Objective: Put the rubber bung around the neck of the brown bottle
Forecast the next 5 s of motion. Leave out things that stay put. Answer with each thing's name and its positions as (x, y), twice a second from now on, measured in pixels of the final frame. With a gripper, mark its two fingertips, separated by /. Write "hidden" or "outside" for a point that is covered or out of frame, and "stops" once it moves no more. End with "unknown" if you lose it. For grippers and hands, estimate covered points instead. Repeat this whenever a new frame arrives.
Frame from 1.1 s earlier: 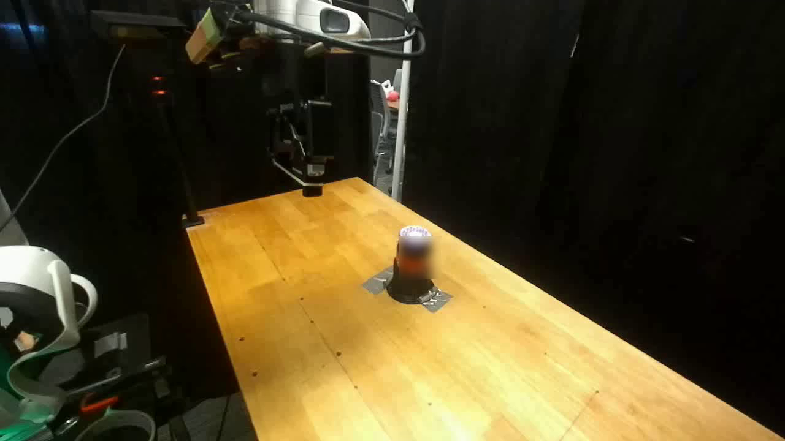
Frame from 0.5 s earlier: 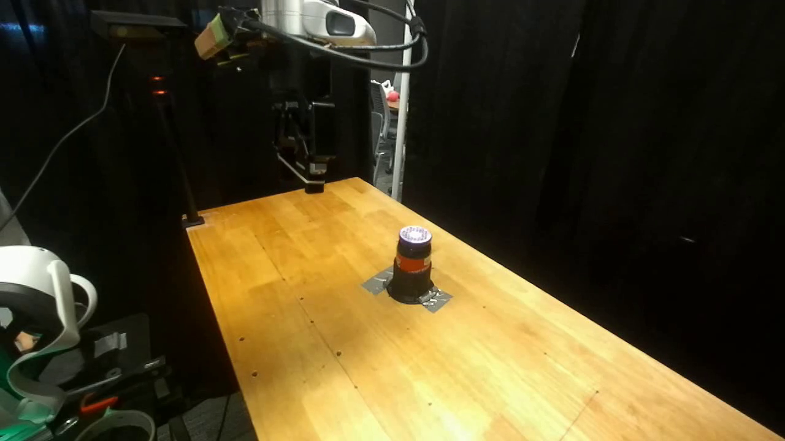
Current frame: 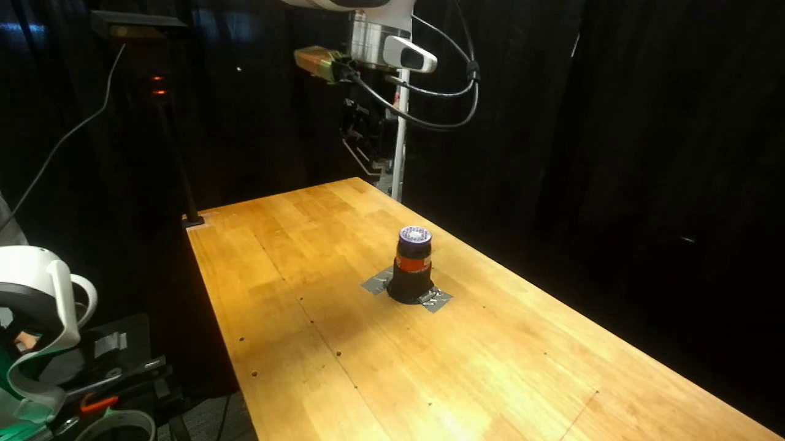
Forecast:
thin rubber band: (361, 158) (398, 184) (427, 211) (435, 233) (430, 236) (417, 240) (406, 256) (407, 260) stops
gripper: (373, 181)/(351, 162) (413, 203)/(391, 184) (440, 233)/(417, 217) (447, 253)/(423, 237) (441, 257)/(417, 239) (431, 258)/(404, 238) (417, 275)/(389, 252) (411, 287)/(386, 262) (404, 284)/(391, 267) (399, 280)/(398, 278) (400, 274)/(398, 271)

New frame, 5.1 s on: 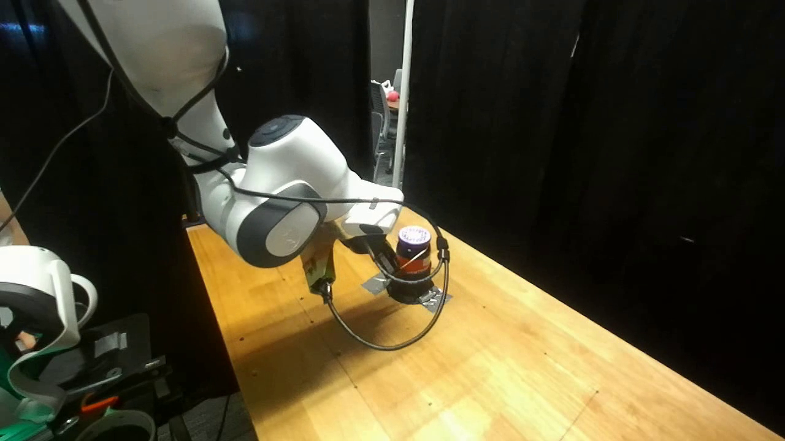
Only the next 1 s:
gripper: (399, 272)/(397, 269) (385, 255)/(384, 252) (387, 249)/(385, 246)

